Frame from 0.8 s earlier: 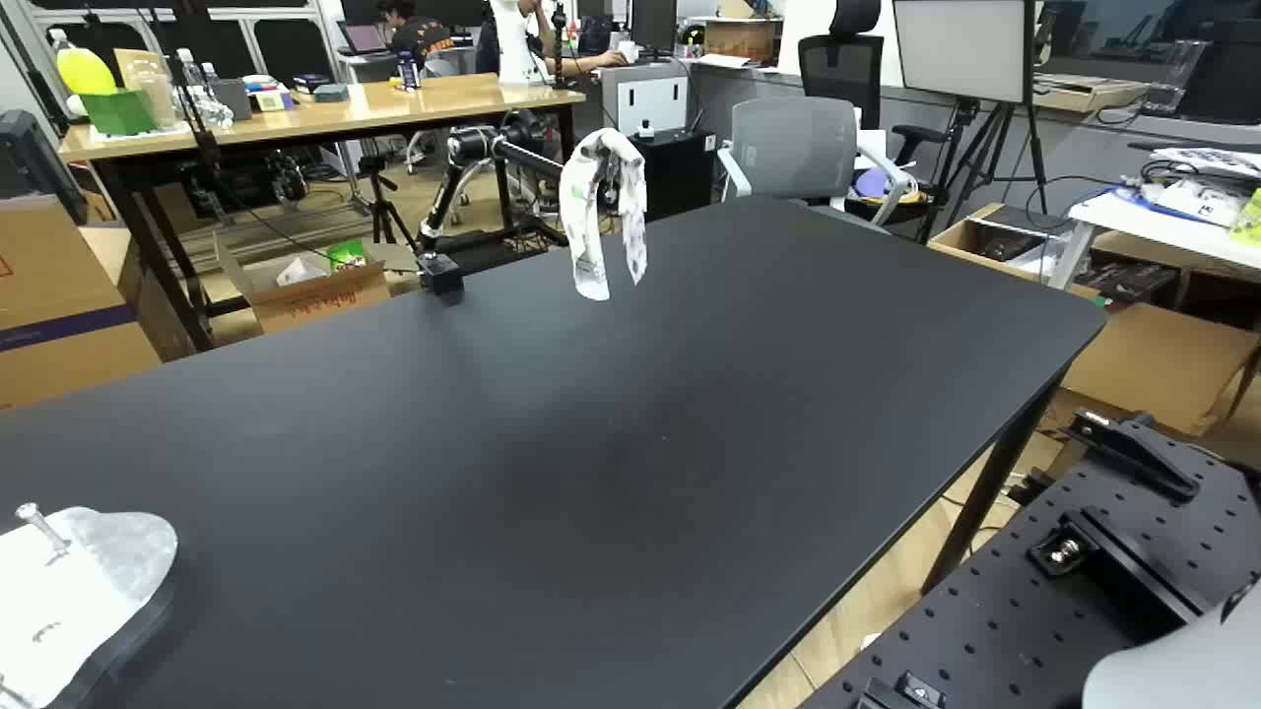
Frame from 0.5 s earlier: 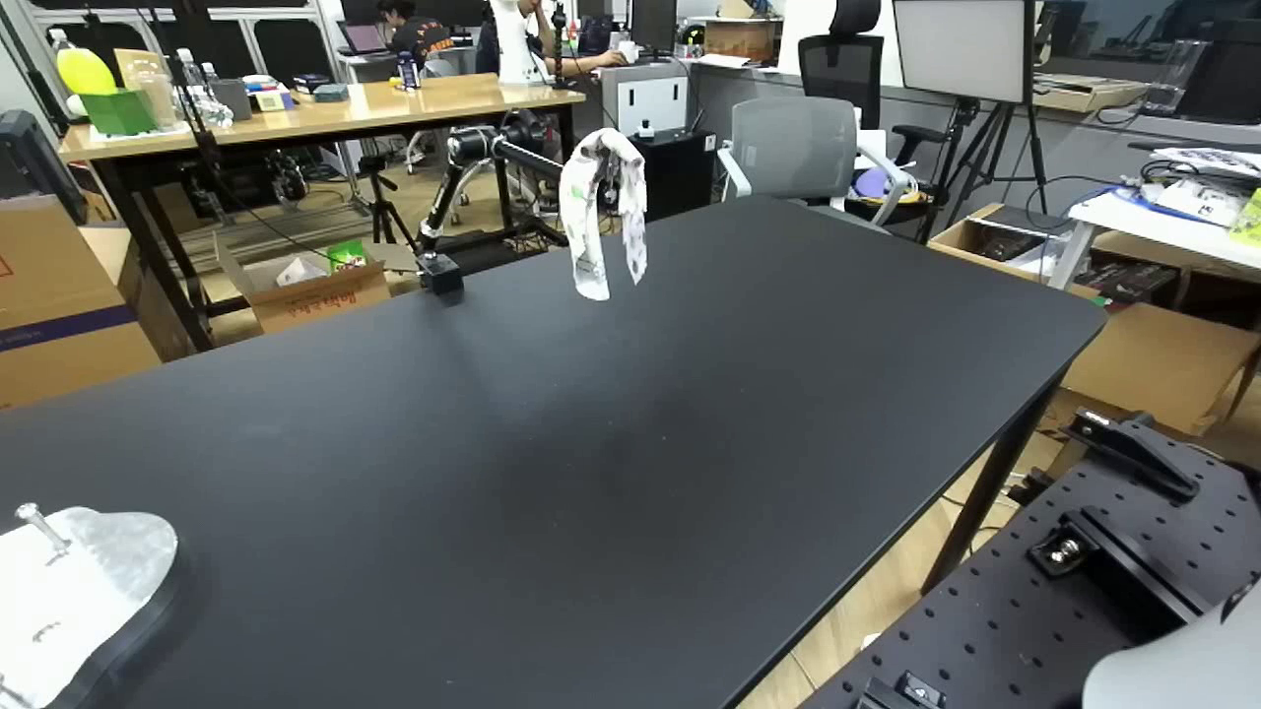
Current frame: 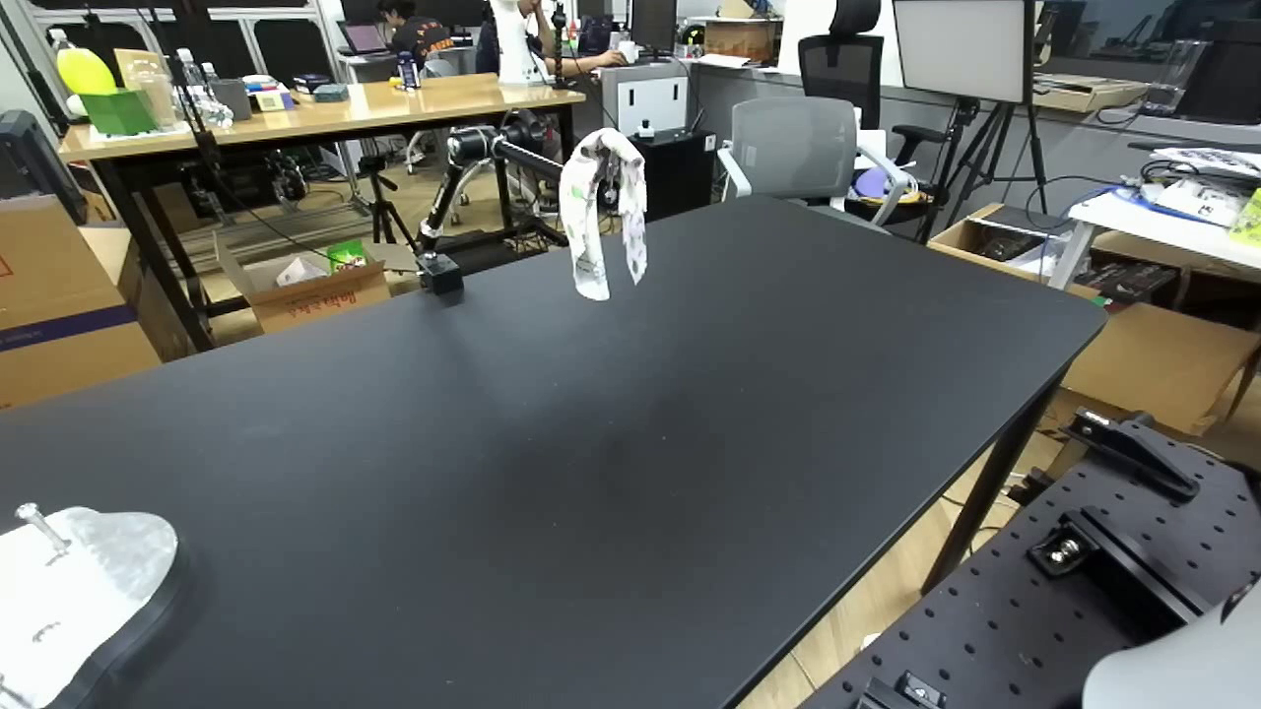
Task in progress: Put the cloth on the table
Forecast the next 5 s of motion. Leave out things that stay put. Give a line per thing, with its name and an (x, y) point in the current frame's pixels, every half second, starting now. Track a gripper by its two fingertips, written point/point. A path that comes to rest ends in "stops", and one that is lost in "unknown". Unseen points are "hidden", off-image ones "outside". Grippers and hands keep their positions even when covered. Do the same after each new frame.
white patterned cloth: (601, 203) (601, 203) (601, 203) (601, 203) (601, 203) (601, 203) (601, 203) (602, 203) (602, 201) (606, 176) (674, 161)
gripper: outside outside (812, 11)/(737, 42) (746, 59)/(680, 90) (702, 86)/(642, 113) (684, 104)/(623, 129) (671, 125)/(618, 147) (645, 148)/(622, 156) (628, 154)/(626, 155) (624, 83)/(622, 83) (700, 46)/(698, 46)

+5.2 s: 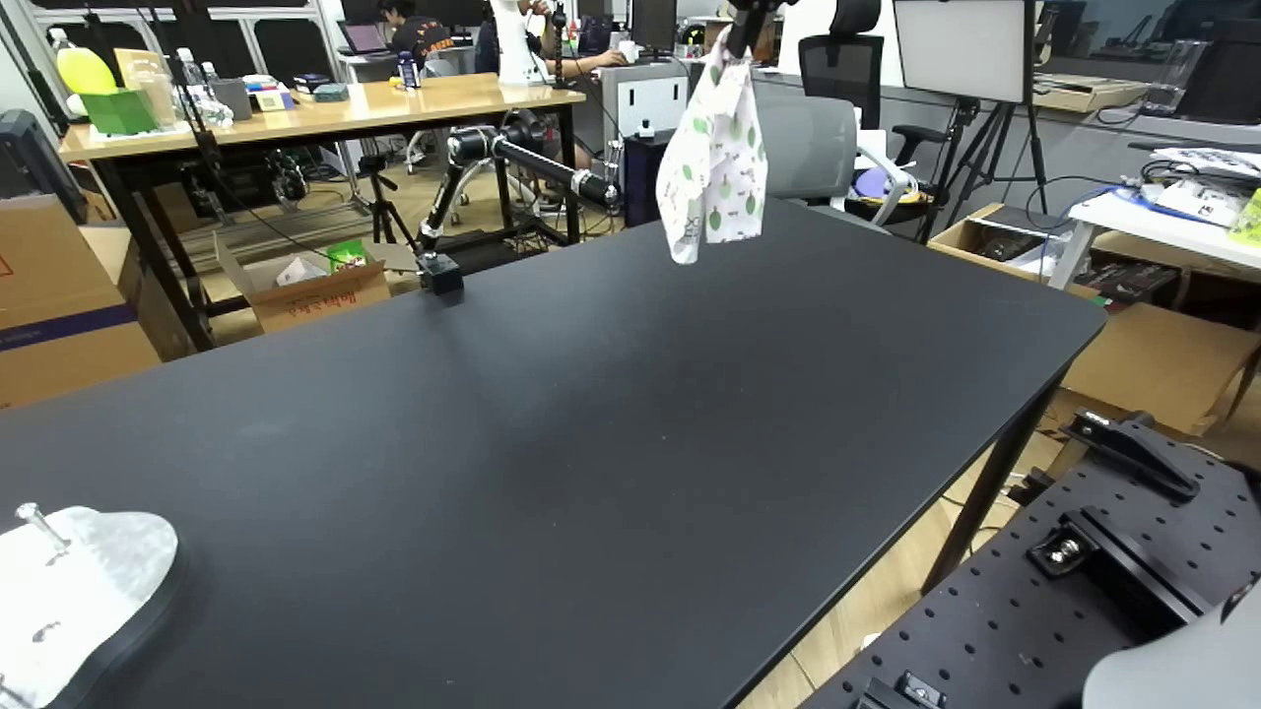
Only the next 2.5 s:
white patterned cloth: (713, 160) (739, 181) (765, 203) (787, 228) (790, 267) (793, 305)
gripper: (740, 51)/(738, 51) (800, 86)/(798, 85) (800, 124)/(798, 124) (825, 139)/(823, 139) (847, 150)/(842, 152) (855, 161)/(811, 172)

